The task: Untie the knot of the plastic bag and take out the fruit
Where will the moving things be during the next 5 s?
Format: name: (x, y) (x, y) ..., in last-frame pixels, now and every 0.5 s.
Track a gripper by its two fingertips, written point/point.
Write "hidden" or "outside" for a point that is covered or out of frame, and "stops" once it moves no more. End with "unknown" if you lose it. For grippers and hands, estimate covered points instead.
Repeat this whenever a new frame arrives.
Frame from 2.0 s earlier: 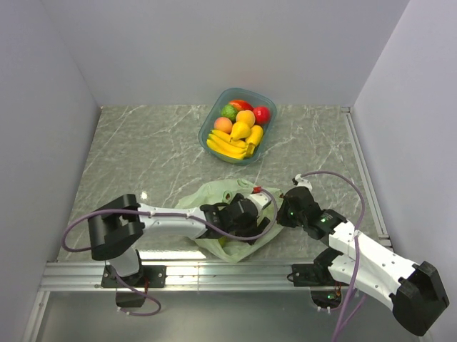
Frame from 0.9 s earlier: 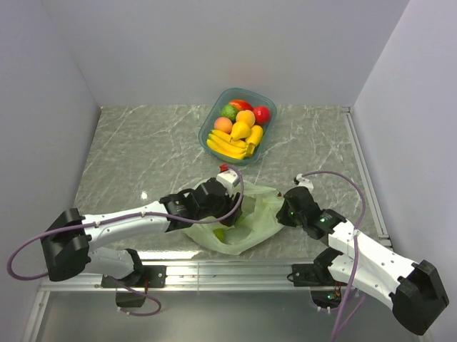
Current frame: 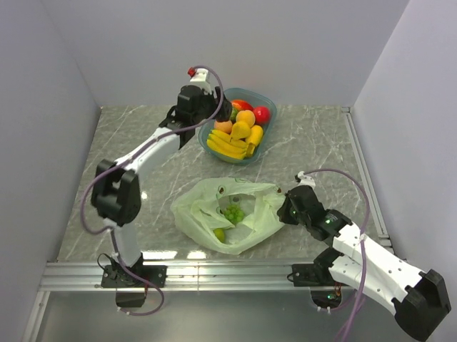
dark purple round fruit: (224, 113) (224, 122) (226, 138) hidden (231, 146) stops
bunch of green grapes: (233, 214) (233, 214) (233, 214) (233, 214) (233, 214) hidden hidden (239, 202) (236, 163) (233, 129) (236, 129)
robot's left gripper: (215, 104)/(231, 105) (222, 109)/(241, 111) (218, 112)/(237, 115) (237, 167)/(252, 182) (235, 202)/(247, 216) (227, 203)/(242, 218) (236, 210)/(239, 213) (239, 192)/(241, 195) (235, 129)/(237, 131) (234, 98)/(237, 99) (221, 102)/(243, 107)

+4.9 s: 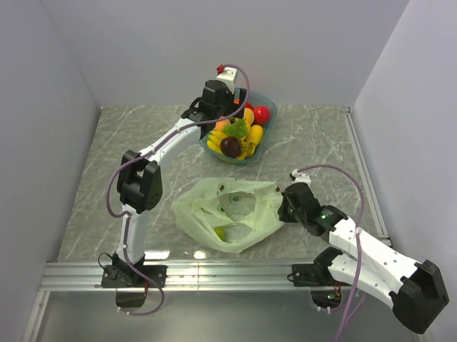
green apple: (216, 234) (217, 233) (221, 230) (220, 229) (221, 233) (222, 236) (222, 236) (219, 237) hidden (221, 202) (259, 146)
robot's left gripper: (221, 101)/(243, 107) (227, 126)/(246, 138) (205, 183)/(230, 189) (188, 206)/(214, 205) (194, 223)/(194, 223) (212, 214)/(212, 214) (204, 219)/(204, 219) (197, 221)/(197, 221) (196, 221)/(196, 221) (194, 222)/(194, 222) (195, 216)/(195, 216)
robot's right gripper: (279, 211)/(279, 211) (278, 207)/(278, 207) (281, 193)/(281, 193) (279, 193)/(279, 193) (276, 207)/(276, 207) (264, 215)/(278, 215) (250, 196)/(266, 188) (221, 239)/(236, 224) (210, 242)/(225, 228) (213, 226)/(228, 214) (251, 151)/(271, 147)

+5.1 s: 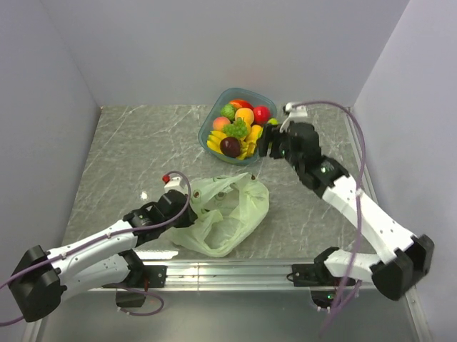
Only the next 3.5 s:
light green plastic bag: (219, 214) (223, 215) (228, 215) (216, 204) (159, 173) (117, 161) (109, 163) (109, 163)
green apple: (271, 128) hidden (257, 121) (260, 121) stops
robot's left gripper: (196, 216)/(196, 216) (203, 213)/(203, 213) (205, 206)/(205, 206) (197, 197)/(197, 197) (142, 165)/(142, 165) (110, 166)/(134, 150) (39, 158)/(73, 143) (12, 169)/(51, 154)
robot's right gripper: (258, 141)/(278, 139) (254, 118)/(270, 120) (248, 117)/(266, 119) (254, 113)/(274, 115) (272, 115)/(294, 119) (299, 134)/(324, 138) (356, 137)/(387, 146) (365, 150)/(397, 159)

